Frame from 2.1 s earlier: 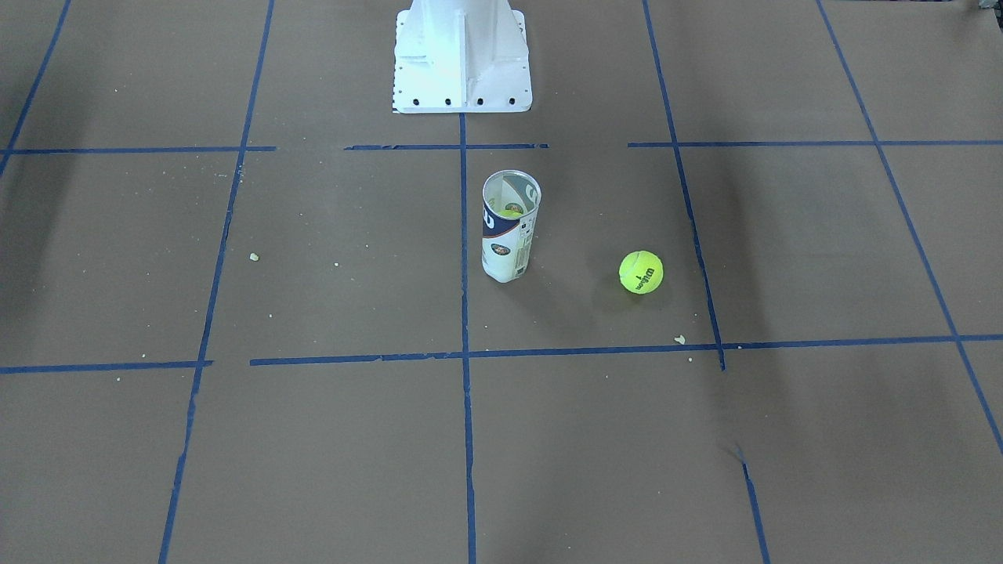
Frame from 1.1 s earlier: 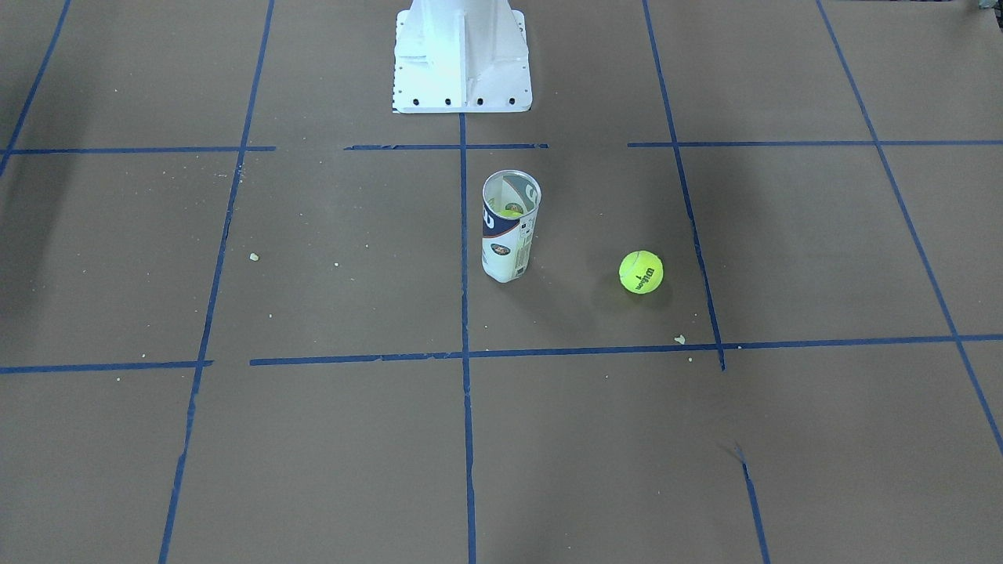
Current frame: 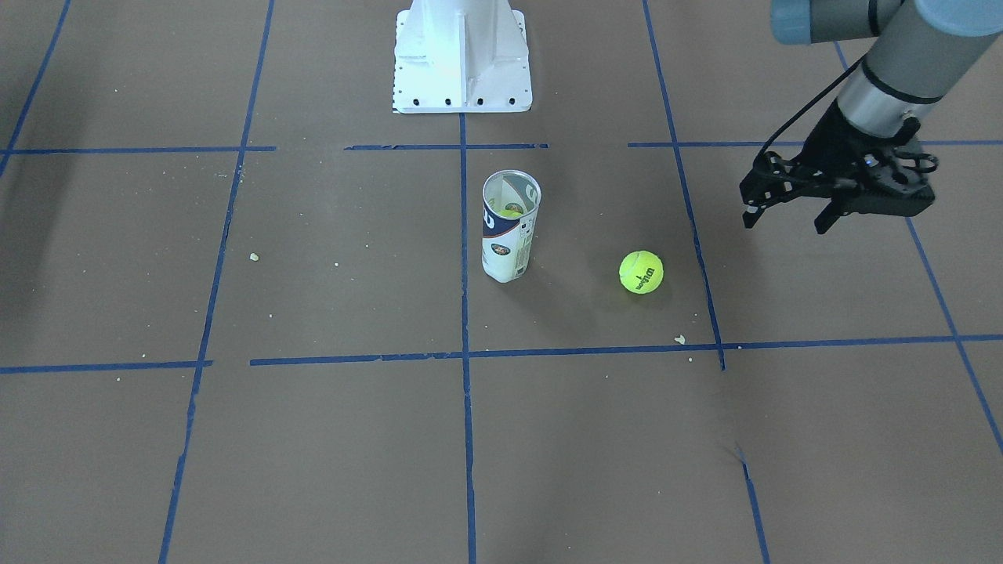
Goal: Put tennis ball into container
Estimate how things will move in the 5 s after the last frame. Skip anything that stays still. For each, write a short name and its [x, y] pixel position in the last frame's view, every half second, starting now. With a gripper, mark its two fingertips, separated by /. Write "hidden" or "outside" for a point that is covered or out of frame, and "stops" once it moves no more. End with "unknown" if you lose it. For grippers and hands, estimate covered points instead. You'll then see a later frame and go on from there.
yellow tennis ball: [641, 273] [641, 273] [641, 273] [641, 273] [641, 273] [641, 273] [643, 267] [646, 261] [632, 235] [605, 194] [578, 153]
robot's left gripper: [813, 231]/[747, 226] [720, 252]/[660, 251] [687, 263]/[632, 265] [677, 267]/[624, 268] [673, 273]/[621, 274] [666, 271]/[614, 271] [664, 271]/[616, 272] [656, 268]/[620, 268] [692, 243]/[651, 245] [720, 189]/[672, 192] [630, 151]/[582, 154]

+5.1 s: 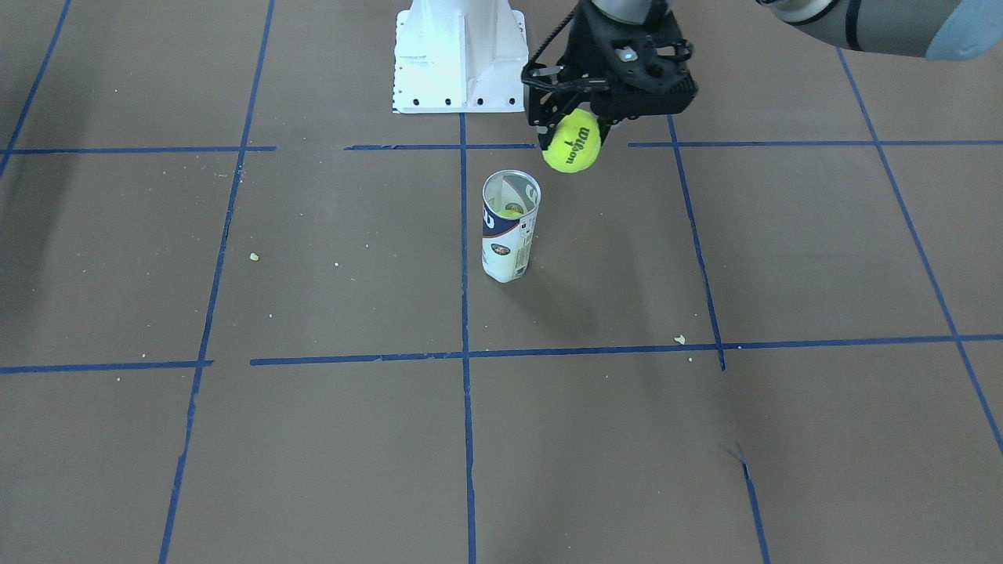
yellow tennis ball: [570, 141] [550, 155] [530, 170] [512, 183] [512, 193] [511, 203] stops
robot's left gripper: [593, 147]/[546, 150] [542, 164]/[496, 170] [542, 187]/[497, 193] [533, 180]/[489, 185] [533, 175]/[485, 180] [543, 170]/[477, 176] [561, 165]/[493, 164] [696, 222]/[623, 215] [946, 260]/[866, 250] outside outside

